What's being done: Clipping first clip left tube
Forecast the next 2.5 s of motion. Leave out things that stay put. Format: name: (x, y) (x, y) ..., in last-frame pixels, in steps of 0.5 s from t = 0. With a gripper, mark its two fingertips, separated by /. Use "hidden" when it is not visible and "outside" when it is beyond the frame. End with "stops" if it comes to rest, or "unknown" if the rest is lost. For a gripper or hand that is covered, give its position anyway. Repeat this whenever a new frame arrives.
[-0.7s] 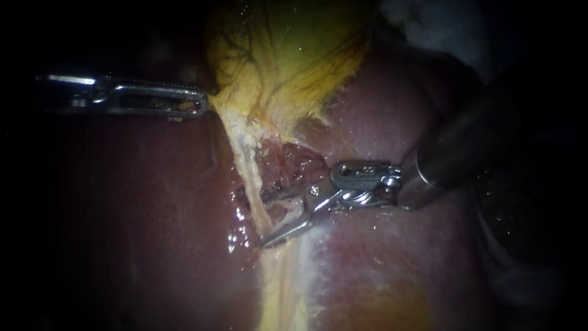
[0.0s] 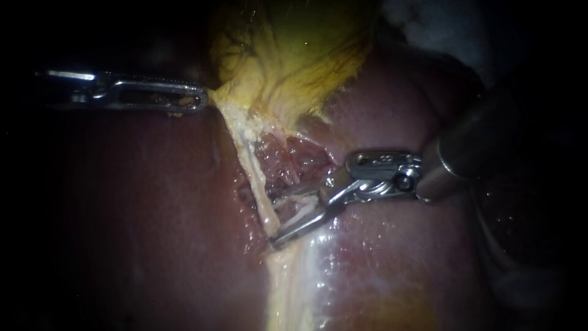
white surgical clip: (288, 216) (281, 226) (274, 236) (271, 245) (269, 255) (266, 263)
right gripper: (271, 246)/(254, 207) (266, 257)/(249, 217) (262, 267)/(245, 228) (259, 275)/(242, 240) (256, 283)/(240, 252) (254, 289)/(238, 261)

